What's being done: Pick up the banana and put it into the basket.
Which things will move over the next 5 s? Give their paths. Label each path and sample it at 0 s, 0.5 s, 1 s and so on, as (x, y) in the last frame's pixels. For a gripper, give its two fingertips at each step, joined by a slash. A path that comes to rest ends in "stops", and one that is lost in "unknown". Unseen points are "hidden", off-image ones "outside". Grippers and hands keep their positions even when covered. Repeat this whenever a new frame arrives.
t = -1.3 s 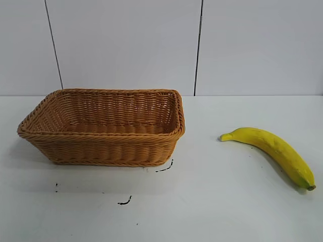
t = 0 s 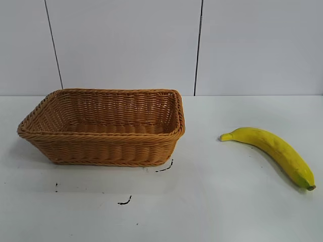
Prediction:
yellow banana: (274, 150) (274, 150) (274, 150) (274, 150) (272, 151) (250, 134) (205, 93) (159, 51) (128, 65) (110, 104) (113, 118)
black robot gripper: outside outside (274, 107)/(313, 97) (258, 145)/(296, 133) (259, 163)/(289, 152) (247, 144)/(266, 135) (203, 103)/(221, 94) (159, 63)/(177, 53) (130, 76)/(145, 66) (112, 110)/(125, 97) (104, 100)/(127, 83)

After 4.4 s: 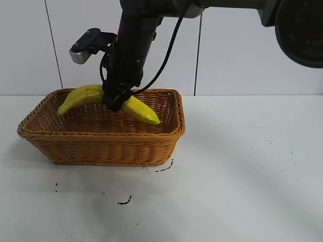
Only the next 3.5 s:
yellow banana: (109, 101) (113, 115) (116, 126) stops
black robot gripper: (114, 111)/(125, 100) (106, 102)/(127, 86) (116, 86)/(148, 71) (193, 71)/(229, 65) (251, 70)/(290, 67) (265, 71)/(308, 68) outside outside

